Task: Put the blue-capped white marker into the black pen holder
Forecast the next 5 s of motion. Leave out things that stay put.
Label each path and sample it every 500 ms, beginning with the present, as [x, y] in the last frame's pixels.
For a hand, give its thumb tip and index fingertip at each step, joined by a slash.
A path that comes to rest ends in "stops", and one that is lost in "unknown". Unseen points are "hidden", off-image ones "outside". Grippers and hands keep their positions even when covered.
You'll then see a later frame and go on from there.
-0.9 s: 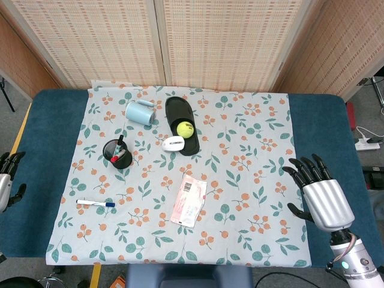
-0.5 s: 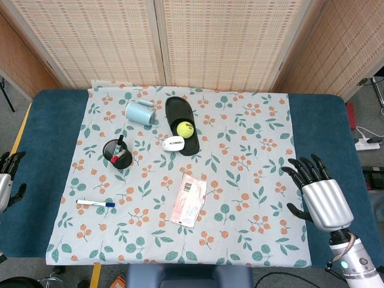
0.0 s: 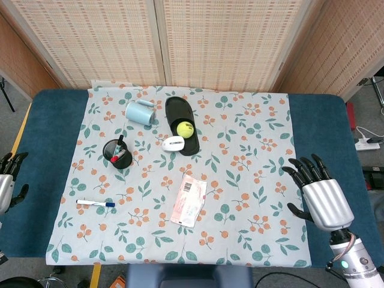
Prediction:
blue-capped white marker: [95, 203] [95, 203] [95, 203] [95, 203] [95, 205] [93, 207] [88, 200] [76, 171] [85, 140] [105, 131] [110, 138]
left robot hand: [26, 185]/[28, 154] [67, 201]/[71, 173] [90, 213]/[98, 190] [101, 215]/[110, 199] [103, 213]/[110, 202] [102, 211]/[107, 205] [96, 204]/[101, 198] [84, 176]/[87, 170] [86, 142]/[88, 135] [102, 129]/[105, 123] [105, 136]/[110, 126]
right robot hand: [289, 205]/[283, 168] [290, 203]/[284, 167] [291, 203]/[285, 166] [292, 201]/[287, 165] [293, 200]/[288, 164] [293, 200]/[288, 164] [293, 200]/[289, 165] [294, 200]/[290, 166] [295, 199]/[292, 165] stops

